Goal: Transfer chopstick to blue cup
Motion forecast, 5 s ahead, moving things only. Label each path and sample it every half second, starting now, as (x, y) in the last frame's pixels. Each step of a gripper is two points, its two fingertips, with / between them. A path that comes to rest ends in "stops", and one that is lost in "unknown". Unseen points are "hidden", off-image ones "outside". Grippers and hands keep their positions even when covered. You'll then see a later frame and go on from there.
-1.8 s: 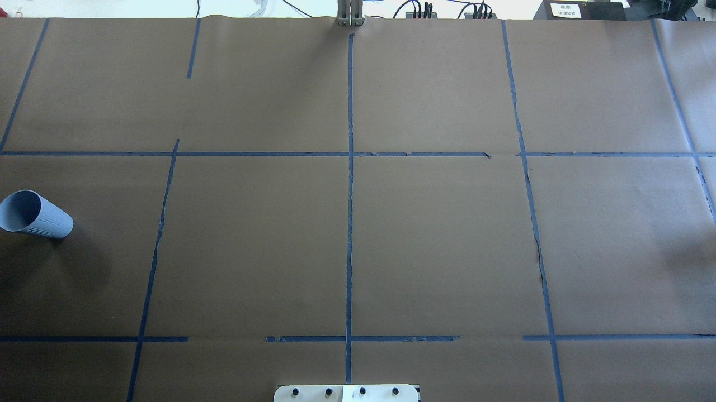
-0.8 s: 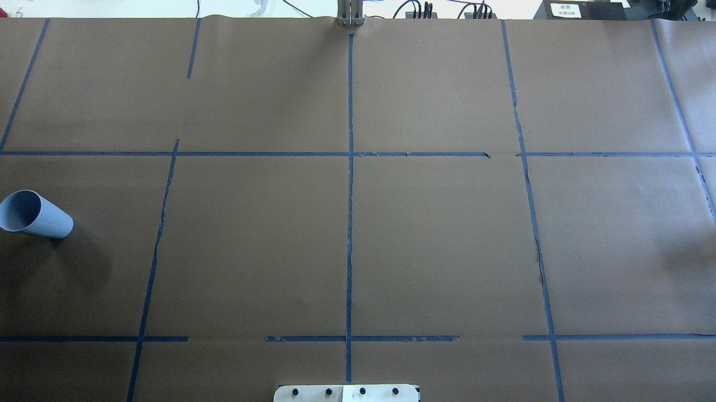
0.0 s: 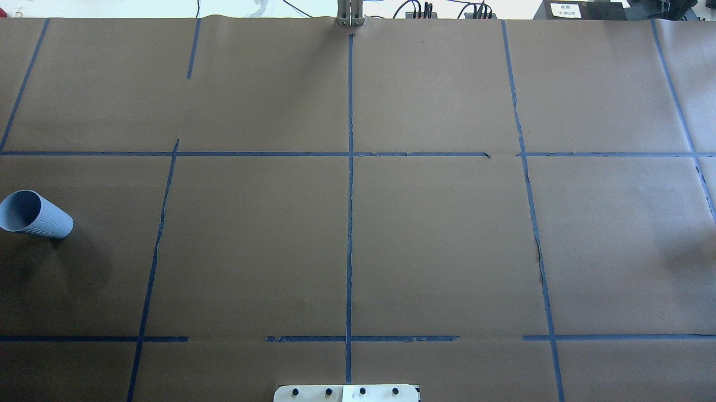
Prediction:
blue cup: (36, 214) (36, 214) (36, 214) (36, 214) (40, 211) (74, 200) (189, 182) (292, 194) (340, 219) (349, 220) (350, 219)
robot's left gripper: outside outside outside/(20, 202) outside/(23, 213) (8, 218)/(18, 218) (38, 196)/(40, 196) (156, 168)/(158, 168) (282, 201)/(285, 201) (325, 226)/(327, 225) (327, 229)/(333, 228) (313, 214)/(358, 206)

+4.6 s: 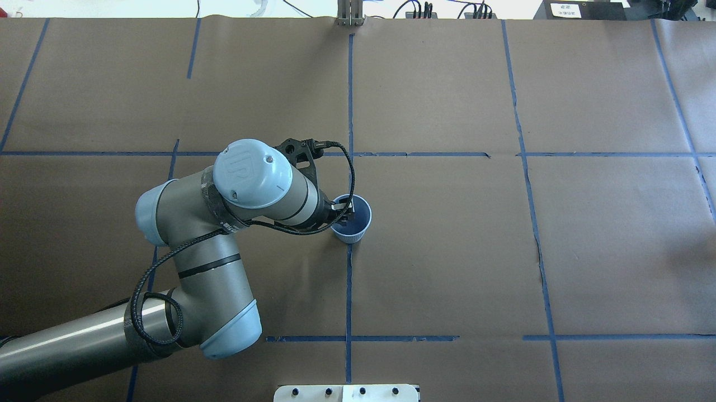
robot's left gripper: (321, 226)/(341, 222) (308, 205)/(355, 196) (291, 193)/(337, 182) (289, 193)/(335, 182) (286, 194)/(332, 183) (286, 195)/(332, 183) (286, 195)/(332, 183) (286, 194)/(332, 182) (281, 195)/(327, 183) (273, 197)/(319, 186) (271, 198)/(317, 186)

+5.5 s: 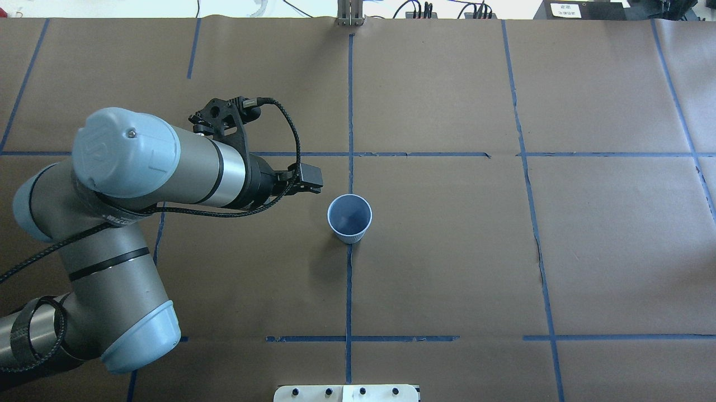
pink chopstick: hidden hidden hidden (548, 87) (406, 138) (376, 167) (367, 197) (363, 200) (360, 194) stops
robot's left gripper: (271, 199)/(317, 187) (271, 193)/(318, 181) (265, 174)/(312, 160) (261, 168)/(308, 153) (258, 166)/(305, 151) (248, 153)/(295, 138) (202, 93)/(250, 78) (173, 67)/(221, 54) (97, 66)/(146, 71) outside/(20, 80) outside
robot's right gripper: outside outside outside (567, 58)/(571, 59) (412, 114)/(417, 115) (389, 146)/(394, 146) (375, 180)/(380, 180) (364, 186)/(385, 187) (404, 165)/(448, 168) (543, 139)/(584, 139) (690, 127)/outside

